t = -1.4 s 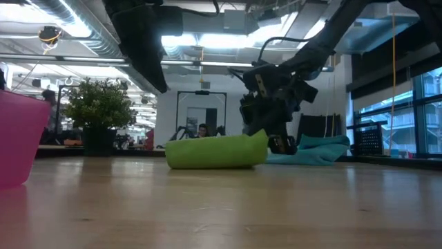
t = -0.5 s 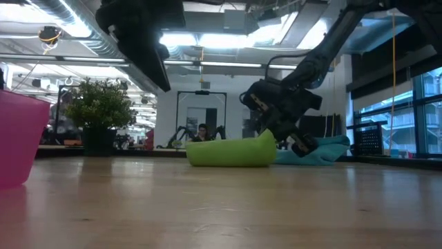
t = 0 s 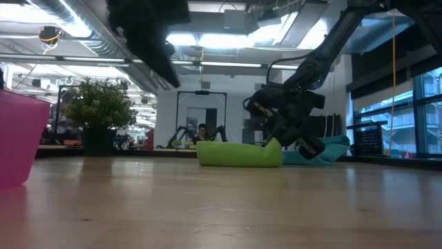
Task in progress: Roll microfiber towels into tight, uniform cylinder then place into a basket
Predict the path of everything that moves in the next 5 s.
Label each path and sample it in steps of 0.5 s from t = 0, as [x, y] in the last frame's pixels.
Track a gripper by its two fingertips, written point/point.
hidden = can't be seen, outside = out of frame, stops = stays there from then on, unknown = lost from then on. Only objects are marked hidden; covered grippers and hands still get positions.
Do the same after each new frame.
robot's left gripper: [179, 87]/[177, 85] [216, 126]/[216, 127] [217, 142]/[218, 143] [215, 149]/[217, 151] [213, 162]/[214, 164] [211, 164]/[212, 166] [211, 165]/[212, 166] [202, 171]/[203, 172] [201, 174]/[202, 175] stops
robot's right gripper: [266, 147]/[267, 148] [265, 147]/[266, 148] [265, 147]/[266, 147] [265, 147]/[266, 147] [264, 149]/[265, 150] [261, 147]/[267, 153] [259, 113]/[263, 120] [259, 99]/[260, 106] [271, 109]/[269, 117] [275, 161]/[274, 167] [273, 160]/[272, 166]

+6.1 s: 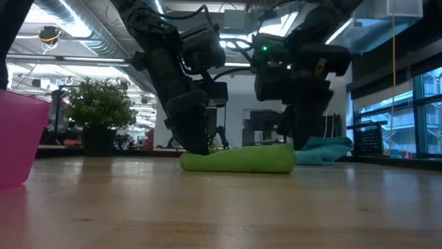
green microfiber towel: [240, 160] [241, 160] [242, 160] [242, 160] [243, 160] [243, 160] [243, 160] [239, 163] [236, 163] [244, 162] [253, 156]
robot's left gripper: [199, 177]/[200, 176] [198, 177]/[199, 177] [198, 177]/[201, 176] [193, 181]/[198, 179] [192, 182]/[197, 180] [192, 181]/[198, 179] [193, 181]/[199, 179] [194, 181]/[200, 179] [195, 181]/[201, 178] [197, 180]/[203, 177] [190, 158]/[195, 155]
robot's right gripper: [303, 137]/[298, 146] [308, 96]/[303, 104] [319, 79]/[310, 84] [323, 89]/[312, 92] [317, 105]/[305, 108] [318, 113]/[295, 114] [294, 147]/[271, 144] [285, 176]/[267, 169] [272, 173]/[269, 171] [288, 171]/[288, 171] [287, 148]/[286, 149]

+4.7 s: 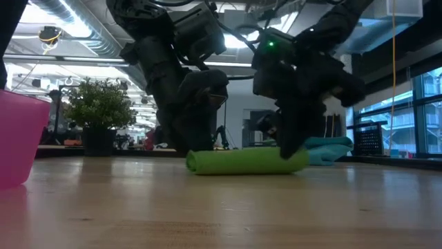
green microfiber towel: [247, 161] [255, 156] [258, 155] [261, 155] [263, 154] [264, 155] [264, 156] [269, 157] [277, 159] [282, 160] [281, 161]
robot's left gripper: [197, 180]/[202, 177] [180, 149]/[185, 147] [177, 143]/[180, 139] [176, 141]/[179, 138] [200, 132]/[204, 127] [216, 138]/[220, 136] [216, 141]/[220, 139] [217, 140]/[220, 138] [221, 125]/[224, 122] [219, 127]/[222, 124] [218, 127]/[222, 124]
robot's right gripper: [286, 158]/[285, 158] [289, 146]/[288, 146] [289, 125]/[288, 126] [289, 146]/[289, 147] [284, 144]/[284, 145] [282, 142]/[285, 154] [274, 138]/[281, 149] [266, 113]/[271, 124] [289, 72]/[288, 82] [322, 91]/[312, 102] [344, 131]/[327, 137]

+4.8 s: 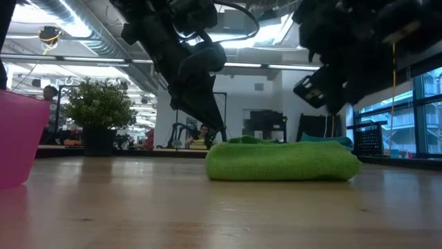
green microfiber towel: [282, 160] [280, 163] [277, 162] [276, 162] [276, 162] [268, 161] [269, 161] [268, 153] [265, 152] stops
robot's left gripper: [219, 127]/[222, 124] [217, 128]/[221, 125] [216, 129]/[219, 126] [214, 126]/[213, 122] [208, 121]/[204, 117] [207, 122]/[204, 118] [207, 122]/[204, 118] [207, 122]/[204, 118] [208, 122]/[204, 118] [211, 123]/[208, 120] [224, 144]/[222, 144]
robot's right gripper: [348, 104]/[331, 113] [342, 172]/[325, 173] [321, 143]/[309, 143] [347, 144]/[328, 143] [346, 160]/[324, 157] [342, 189]/[319, 181] [333, 185]/[331, 185] [314, 143]/[313, 144] [304, 144]/[304, 145] [298, 128]/[298, 129] [296, 129]/[296, 131]

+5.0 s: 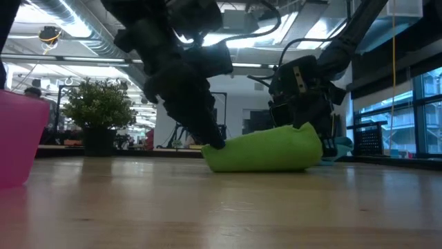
green microfiber towel: [264, 150] [266, 151] [278, 151] [282, 153] [282, 152] [291, 151] [292, 151] [290, 152] [286, 154] [282, 161] [281, 162]
robot's left gripper: [224, 144]/[222, 144] [231, 142]/[231, 143] [234, 114]/[234, 113] [234, 117]/[231, 113] [232, 151]/[228, 150] [249, 138]/[247, 138] [252, 129]/[251, 128] [246, 154]/[243, 154] [242, 169]/[238, 169] [242, 169]/[239, 169] [242, 146]/[240, 145]
robot's right gripper: [296, 129]/[296, 131] [294, 132]/[295, 134] [313, 131]/[313, 132] [320, 132]/[320, 134] [317, 130]/[317, 132] [318, 129]/[318, 131] [320, 127]/[320, 129] [319, 126]/[319, 128] [304, 135]/[304, 137] [313, 163]/[314, 165] [312, 168]/[313, 169]

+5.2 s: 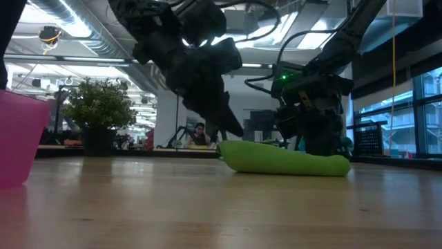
green microfiber towel: [281, 160] [281, 161] [281, 161] [284, 160] [287, 158] [288, 159] [289, 159] [290, 157] [290, 159] stops
robot's left gripper: [243, 132]/[242, 130] [238, 138]/[237, 137] [236, 150]/[235, 149] [239, 144]/[239, 144] [248, 144]/[248, 144] [257, 159]/[257, 159] [252, 165]/[252, 165] [246, 169]/[246, 169] [245, 170]/[245, 170] stops
robot's right gripper: [312, 168]/[313, 169] [312, 168]/[313, 169] [312, 168]/[312, 169] [312, 168]/[312, 169] [312, 169]/[312, 170] [311, 168]/[312, 170] [306, 160]/[312, 170] [302, 127]/[307, 137] [288, 124]/[286, 132] [321, 140]/[314, 150] [321, 161]/[316, 166]

